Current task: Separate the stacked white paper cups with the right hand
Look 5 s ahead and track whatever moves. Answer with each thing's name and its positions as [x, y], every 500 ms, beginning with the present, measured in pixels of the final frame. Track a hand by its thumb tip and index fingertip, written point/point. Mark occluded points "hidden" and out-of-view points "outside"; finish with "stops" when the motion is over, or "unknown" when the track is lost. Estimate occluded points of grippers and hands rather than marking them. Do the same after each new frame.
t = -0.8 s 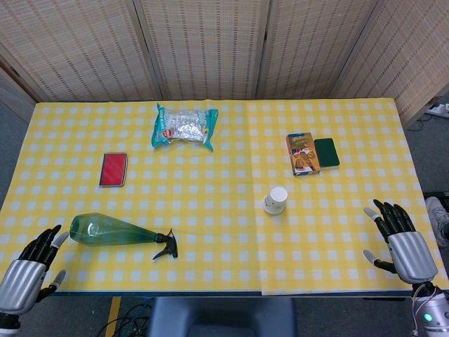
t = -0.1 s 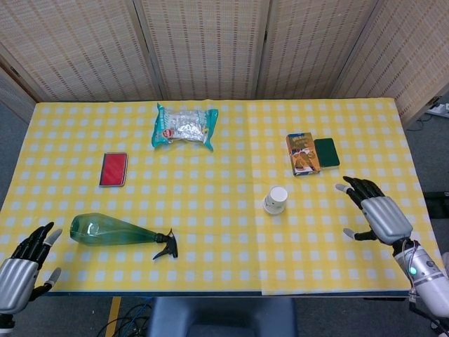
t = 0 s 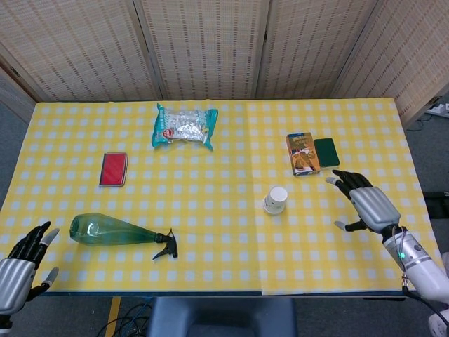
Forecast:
white paper cup: [276, 199] [276, 199] [276, 199] [276, 199] [275, 198] [274, 193] [268, 183] [249, 189] [241, 197] stops
left robot hand: [57, 268]/[58, 229] [52, 268]/[52, 228] [48, 267]/[47, 228] [47, 267]/[45, 227] [47, 267]/[45, 227] [49, 267]/[47, 227] [51, 266]/[49, 227] [47, 266]/[45, 226] [42, 267]/[39, 227] [39, 267]/[34, 227] [38, 267]/[34, 227]
right robot hand: [335, 223]/[326, 180] [306, 211]/[295, 174] [287, 204]/[274, 173] [284, 206]/[272, 179] [283, 205]/[271, 182] [282, 201]/[271, 179] [278, 192]/[266, 168] [259, 197]/[246, 175] [249, 203]/[237, 183] [247, 205]/[236, 186] [250, 206]/[232, 171]

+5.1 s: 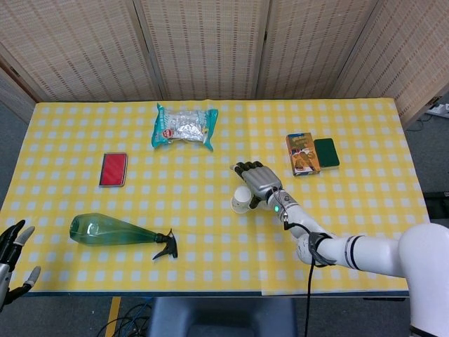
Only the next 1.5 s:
left robot hand: [39, 267]/[34, 227] [51, 267]/[51, 227] [54, 265]/[54, 225] [55, 263]/[56, 224]
right robot hand: [250, 206]/[231, 167] [274, 204]/[256, 156] [321, 232]/[314, 186] [349, 249]/[349, 204]

